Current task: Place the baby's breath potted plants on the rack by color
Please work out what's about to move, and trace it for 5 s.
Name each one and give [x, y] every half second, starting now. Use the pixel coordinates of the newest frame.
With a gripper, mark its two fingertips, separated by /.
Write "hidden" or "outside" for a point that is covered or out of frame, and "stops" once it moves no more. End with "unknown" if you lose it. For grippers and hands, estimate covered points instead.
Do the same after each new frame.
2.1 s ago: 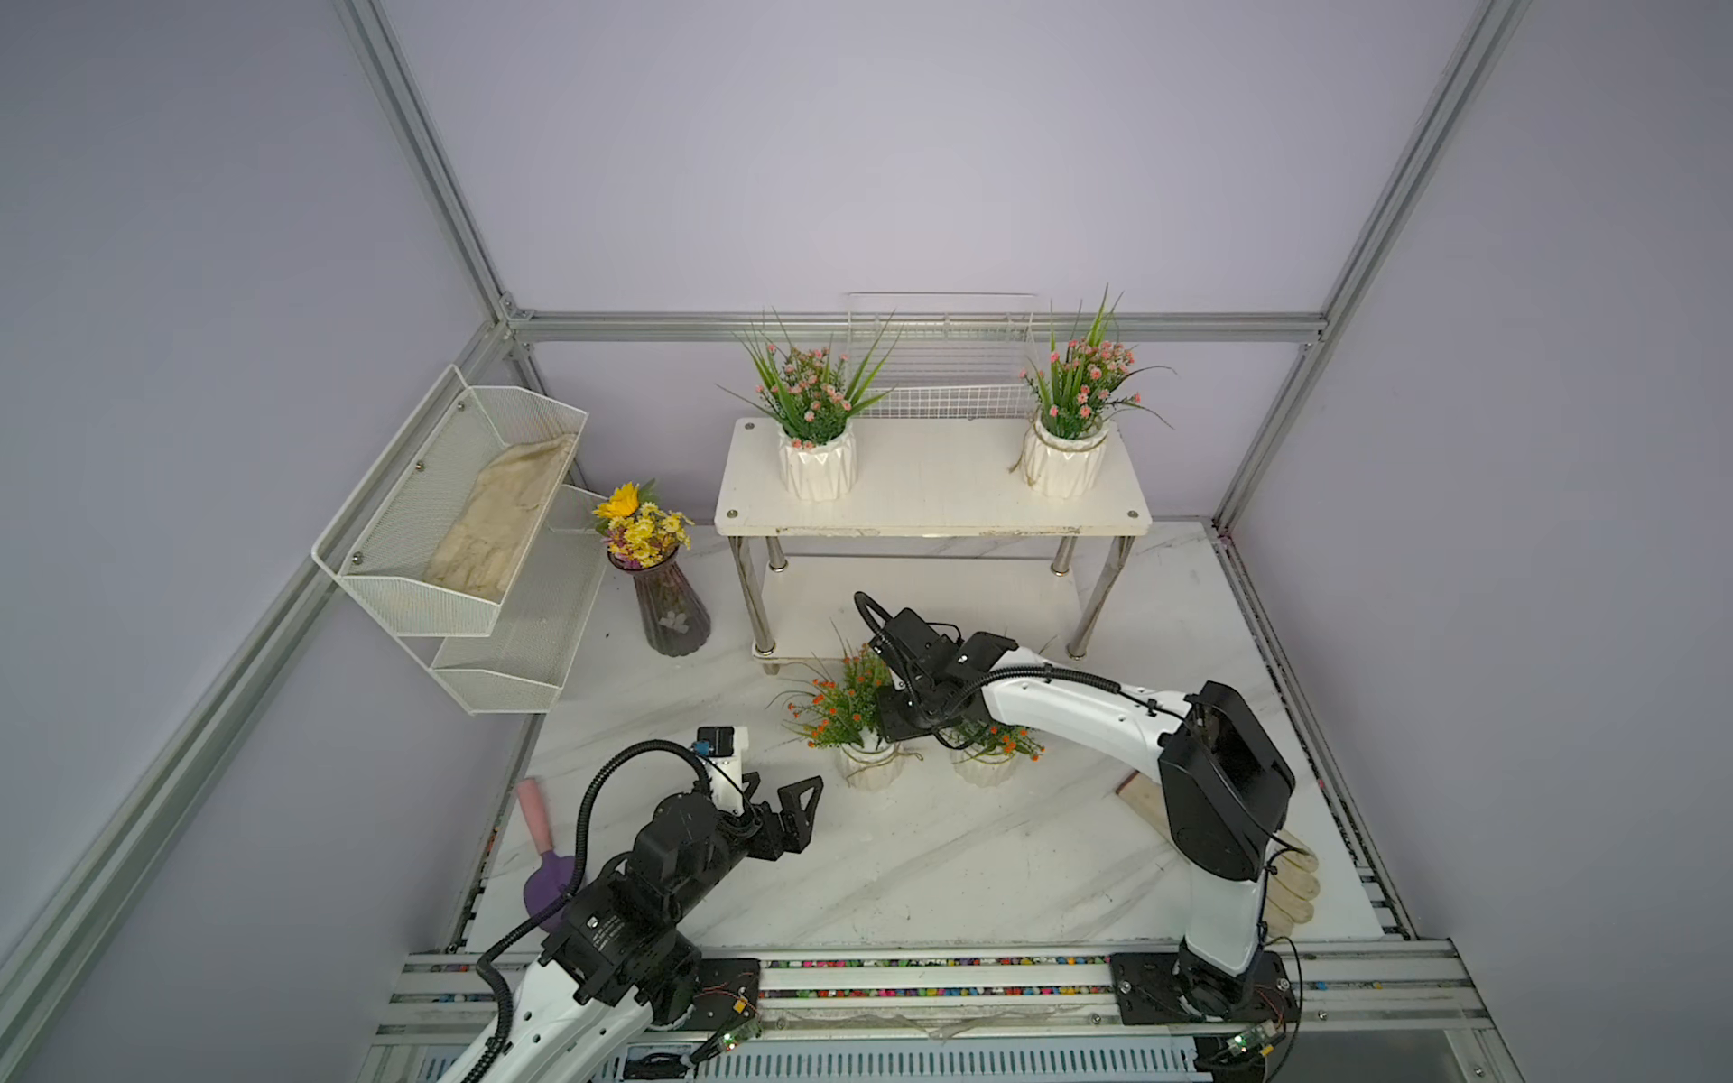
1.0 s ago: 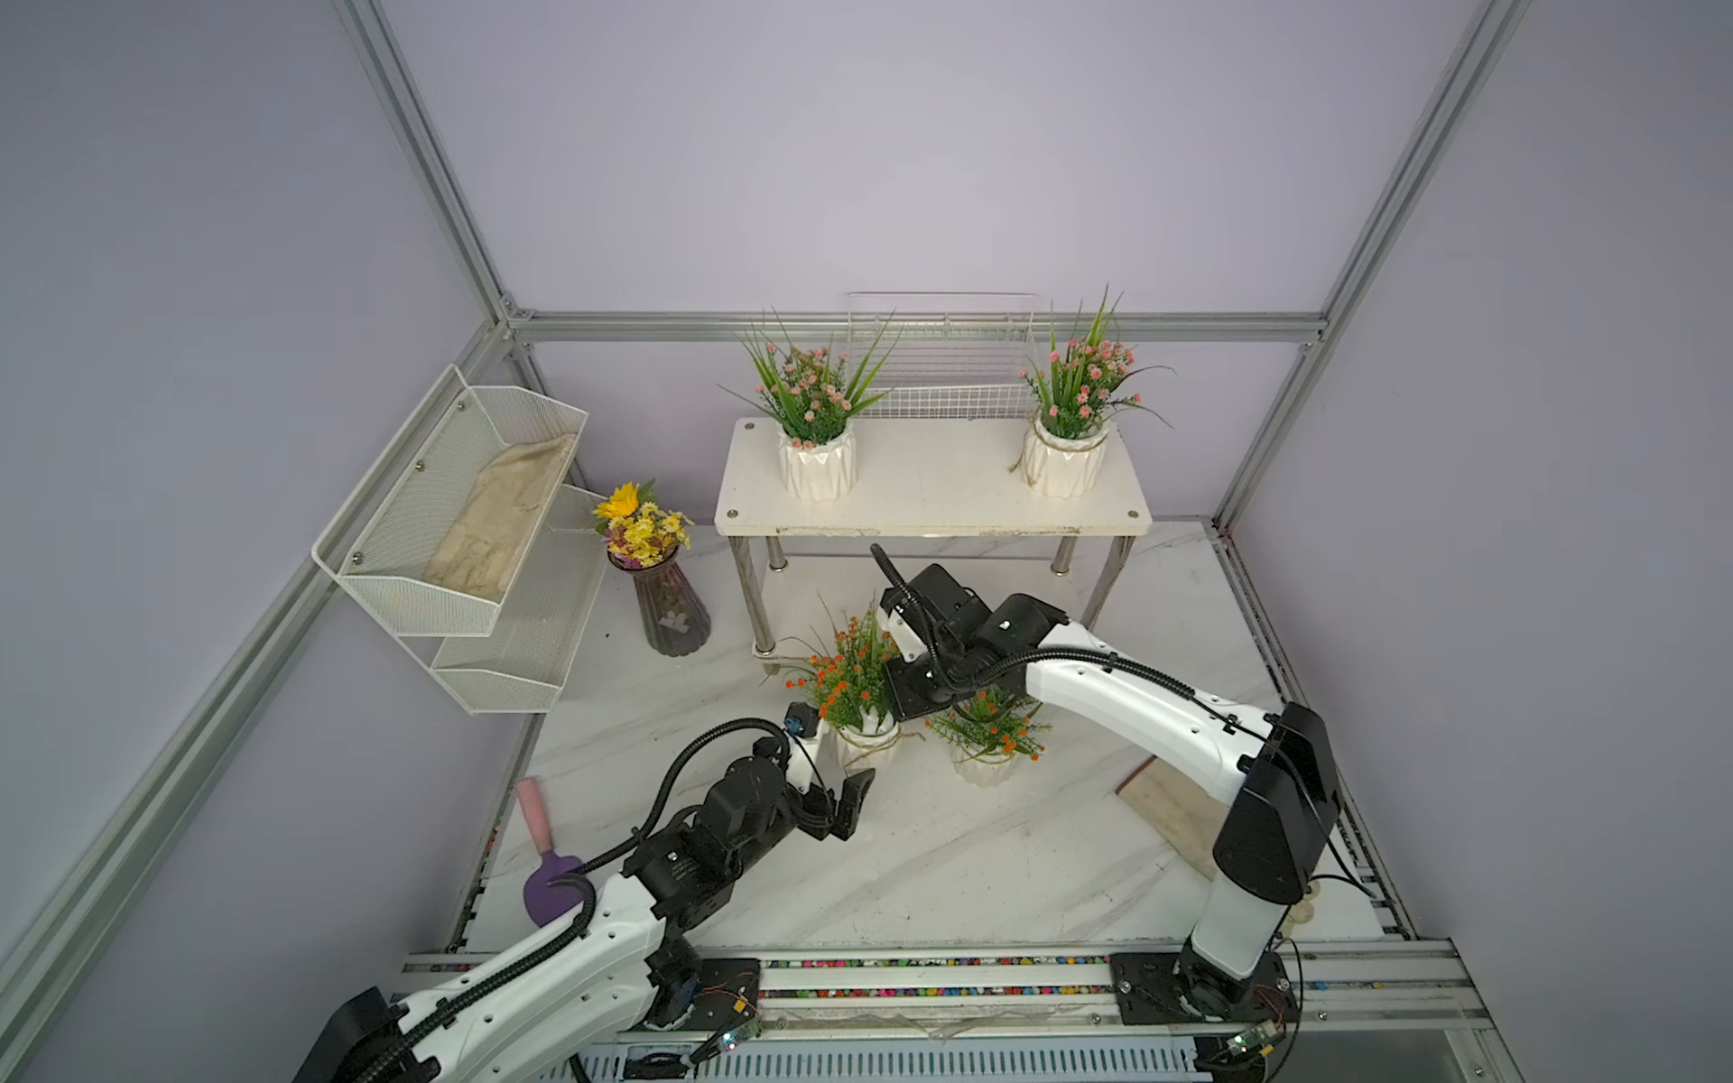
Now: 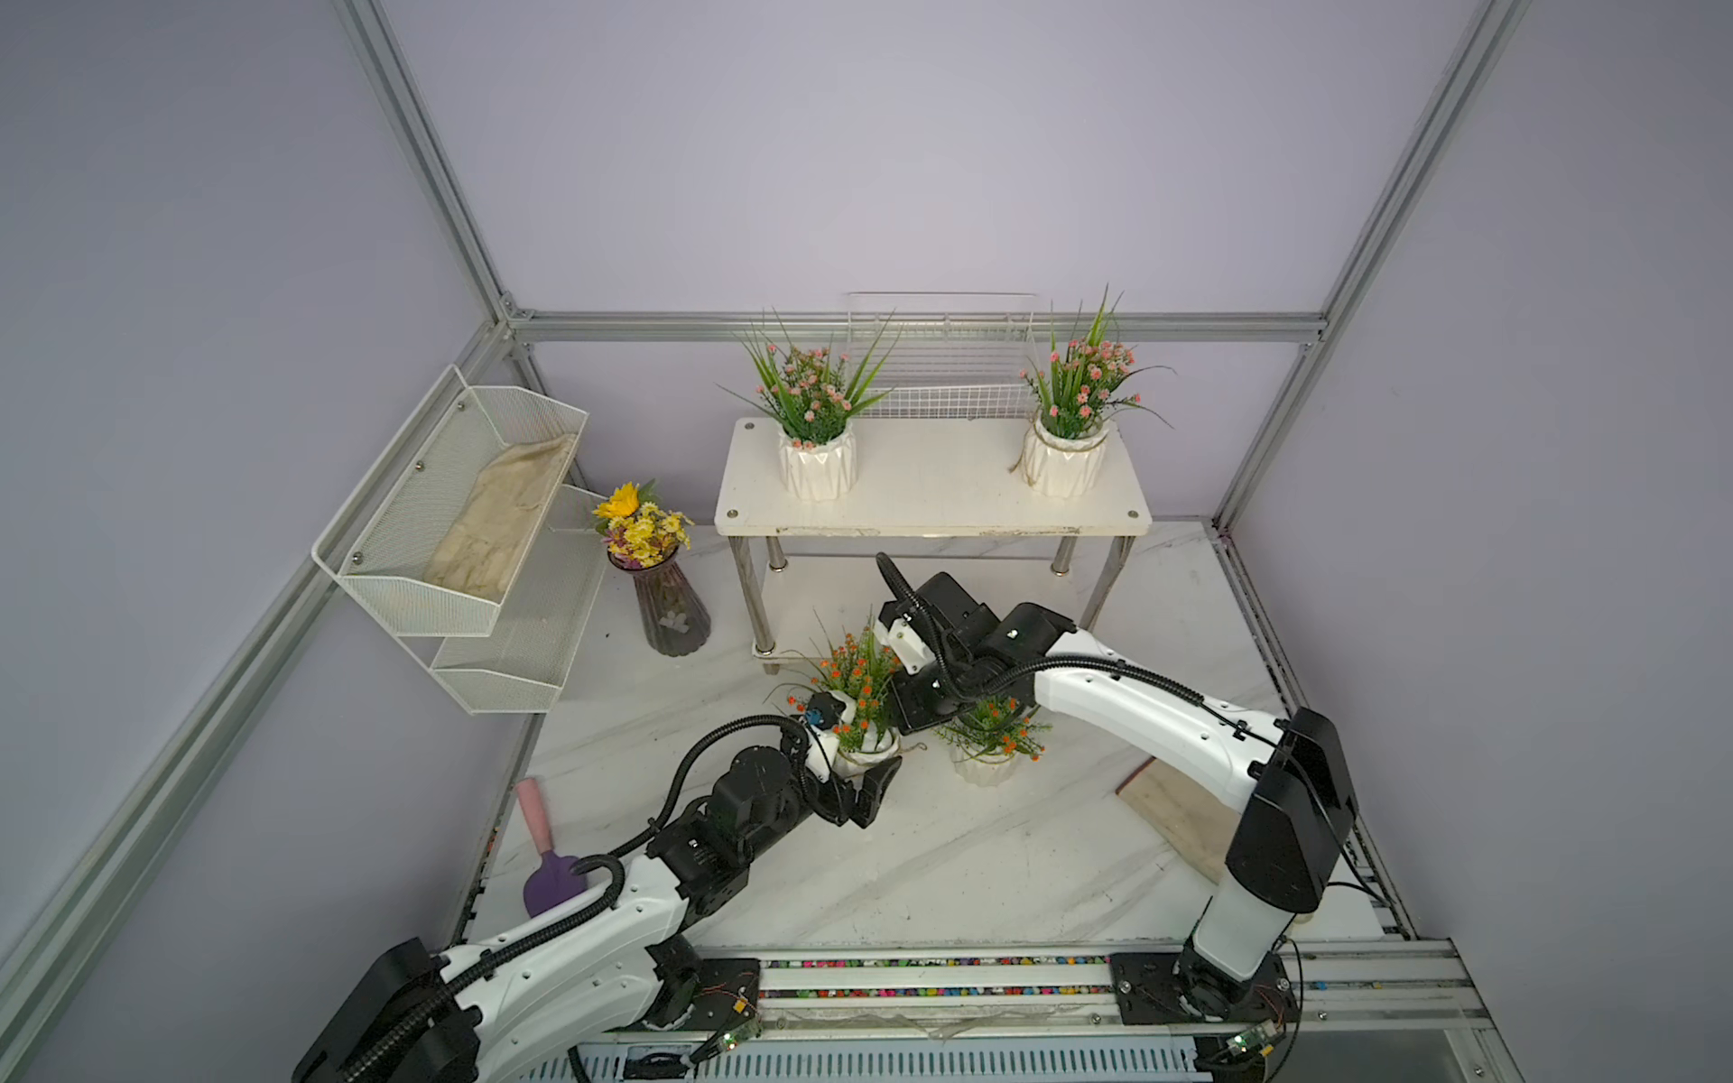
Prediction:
orange-flowered plant in white pot: [858, 701] [861, 701] [853, 690] [858, 642] [853, 593] stops
robot's left gripper: [842, 718]/[899, 761] [846, 721]/[899, 761] [830, 710]/[887, 742] [829, 661]/[890, 685] [826, 607]/[886, 622] [826, 600]/[882, 613] [831, 582]/[886, 593] [825, 566]/[887, 579] [819, 611]/[885, 631] [815, 670]/[878, 687] [840, 728]/[890, 742]
robot's right gripper: [883, 721]/[888, 720] [883, 724]/[891, 722] [893, 687]/[916, 681] [975, 662]/[1006, 657] [999, 686]/[1031, 681] [1012, 709]/[1044, 705] [1017, 715]/[1049, 712] [1014, 717]/[1050, 715] [1019, 717]/[1057, 716] [1046, 769]/[1068, 770] [1026, 771]/[1044, 772]

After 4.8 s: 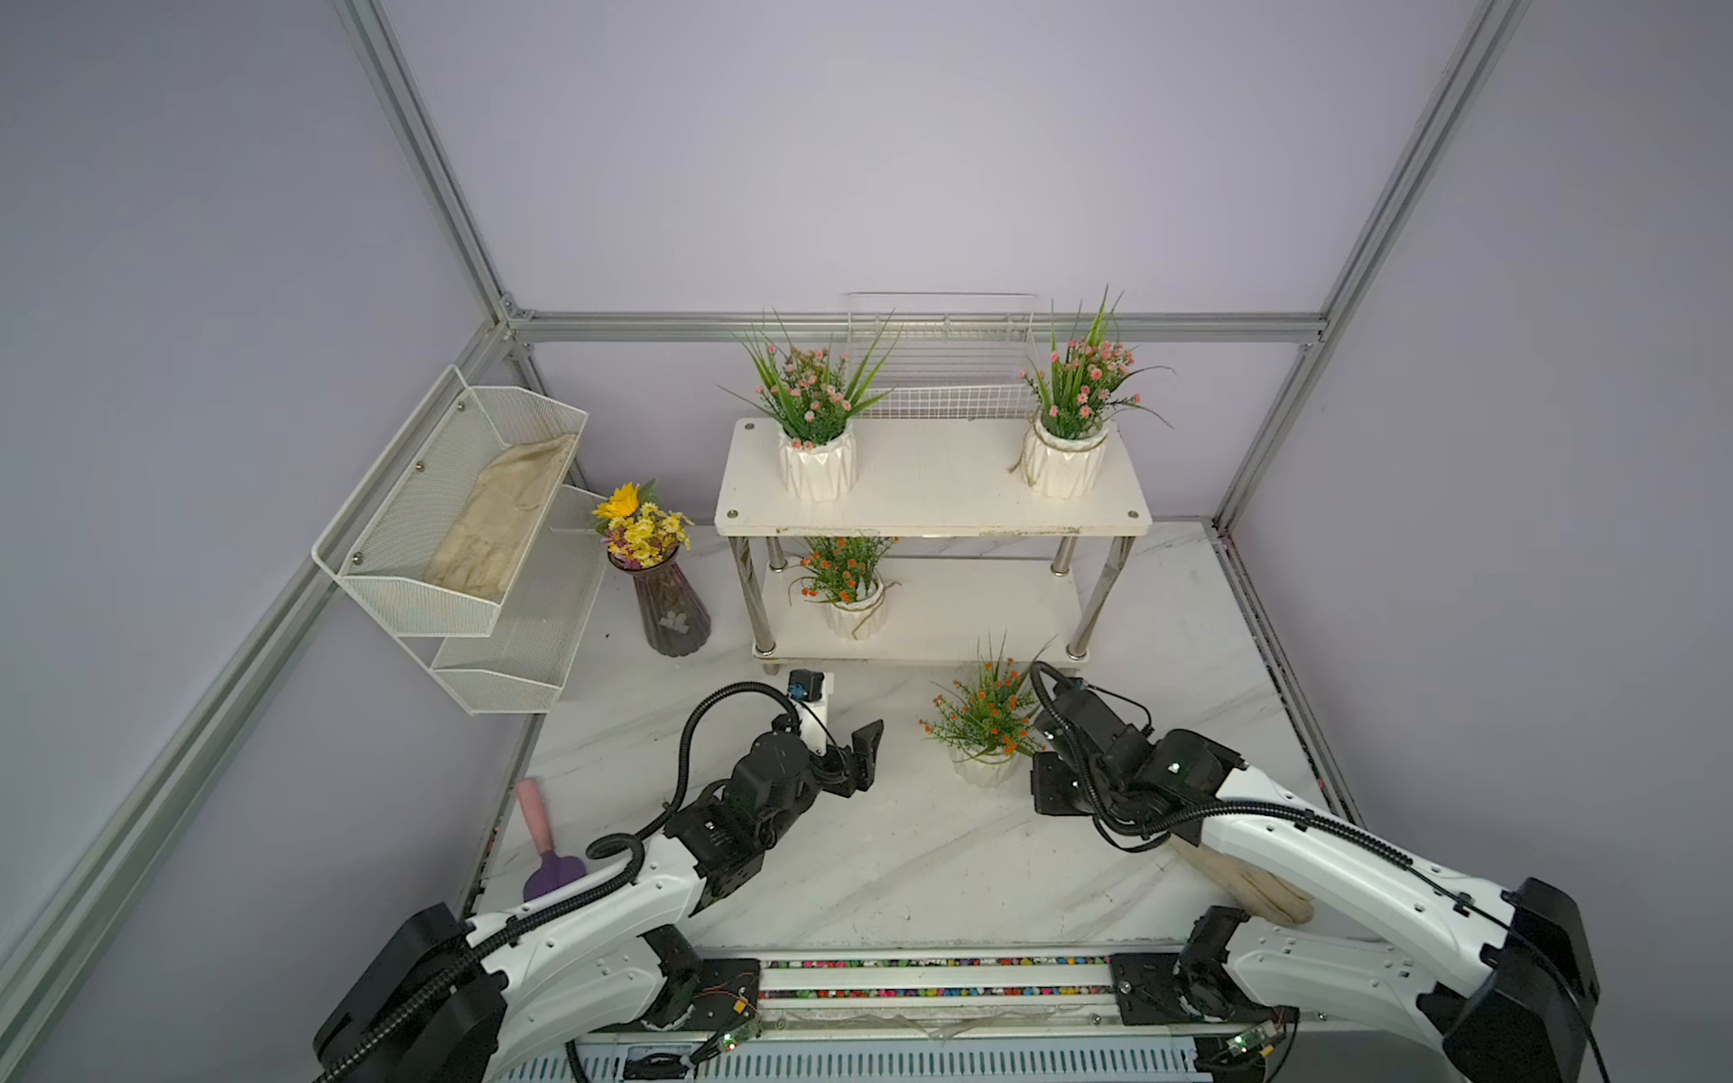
orange-flowered plant in white pot: [986, 731] [982, 725] [975, 714] [973, 704] [974, 700] [981, 715] [986, 726] [986, 724] [986, 719] [990, 685] [995, 634]
robot's left gripper: [827, 710]/[881, 724] [861, 746]/[914, 766] [875, 741]/[932, 768] [887, 762]/[943, 802] [911, 752]/[964, 801] [945, 728]/[997, 782] [962, 724]/[1012, 778] [965, 726]/[1012, 777] [956, 721]/[1004, 769] [955, 687]/[1006, 731] [960, 637]/[1012, 674]
robot's right gripper: [1034, 781]/[1052, 782] [1019, 742]/[1041, 745] [1002, 725]/[1017, 726] [1002, 717]/[1008, 718] [995, 710]/[1001, 711] [997, 736]/[1003, 737] [994, 745]/[1000, 746] [995, 746]/[1002, 747] [993, 733]/[1015, 734] [1035, 694]/[1073, 699] [1063, 694]/[1104, 701]

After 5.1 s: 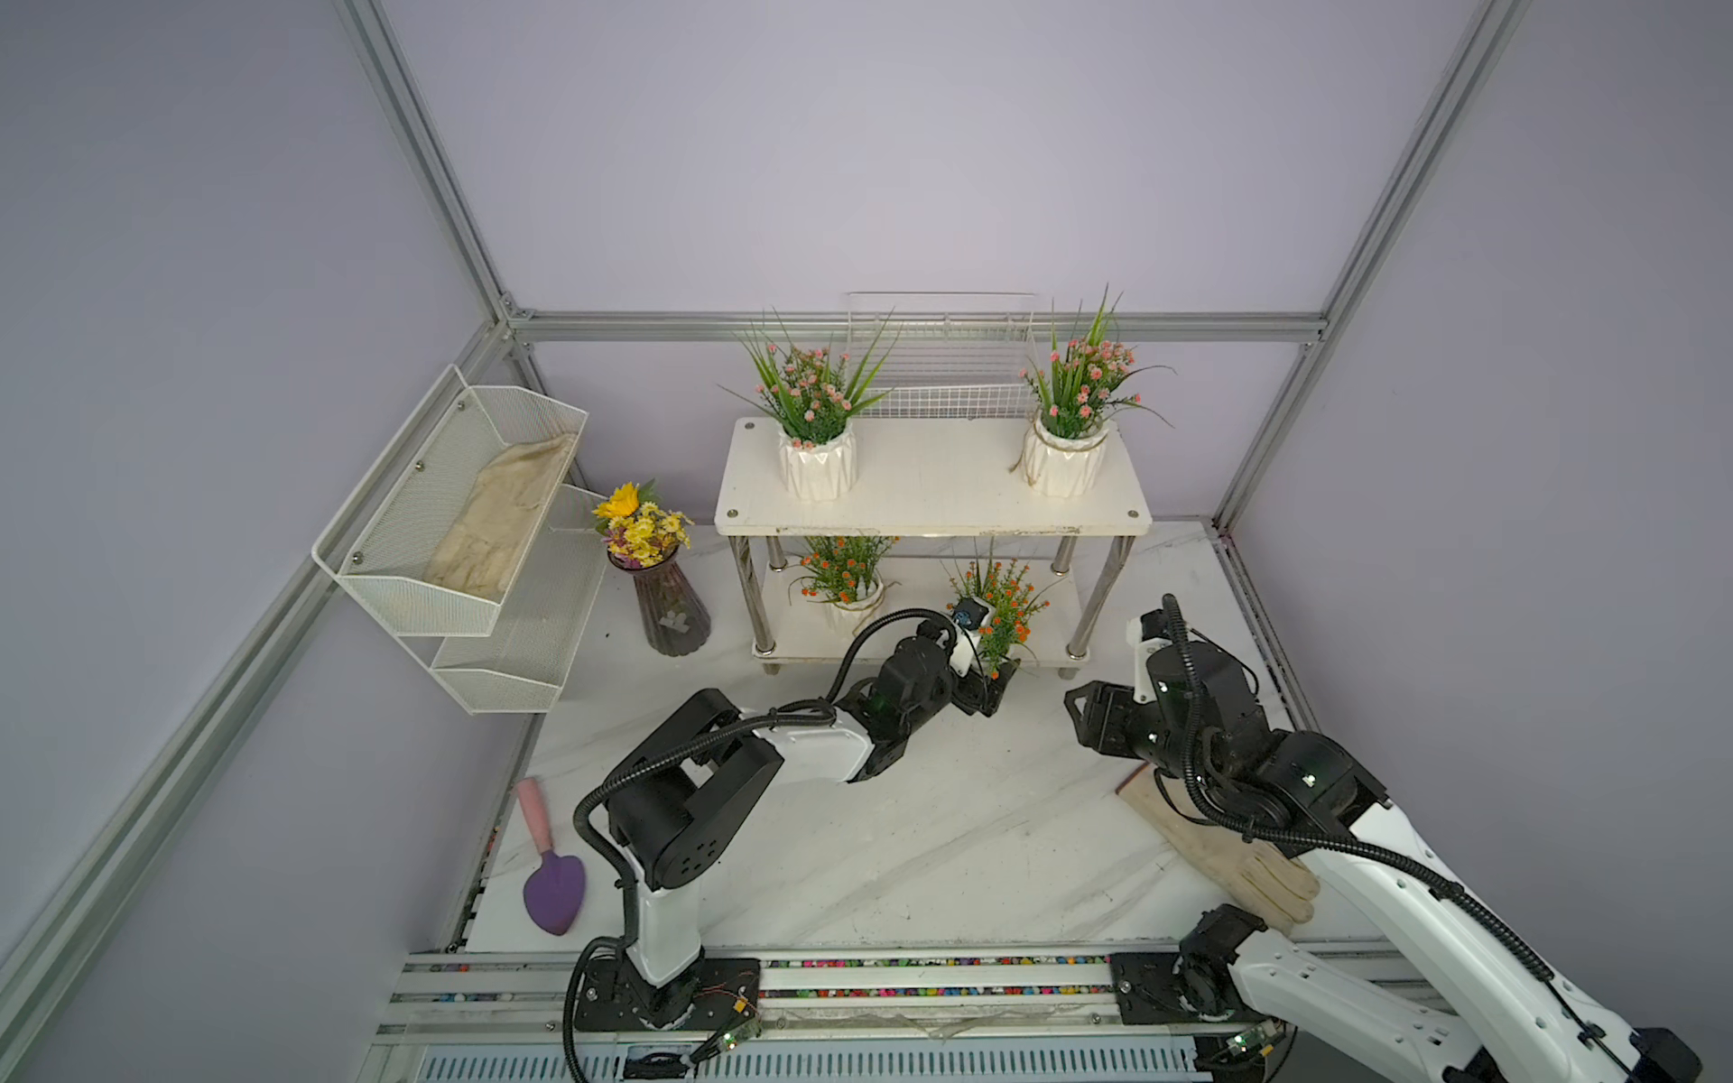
orange-flowered plant in white pot: [996, 623] [999, 592] stops
robot's left gripper: [964, 624]/[1016, 661] [968, 587]/[1018, 616] [974, 573]/[1024, 600] [976, 571]/[1026, 598] [969, 556]/[1025, 585] [951, 618]/[1008, 652] [879, 672]/[947, 704] [661, 659]/[751, 654] [613, 680]/[685, 656] [632, 687]/[700, 670] [659, 666]/[726, 662]
robot's right gripper: [1067, 697]/[1108, 705] [1072, 712]/[1113, 720] [1074, 716]/[1115, 724] [1073, 721]/[1115, 729] [1066, 719]/[1120, 731] [1060, 715]/[1118, 727] [1052, 695]/[1120, 709] [1106, 642]/[1182, 665] [1154, 650]/[1229, 679] [1140, 649]/[1210, 670] [1106, 652]/[1170, 661]

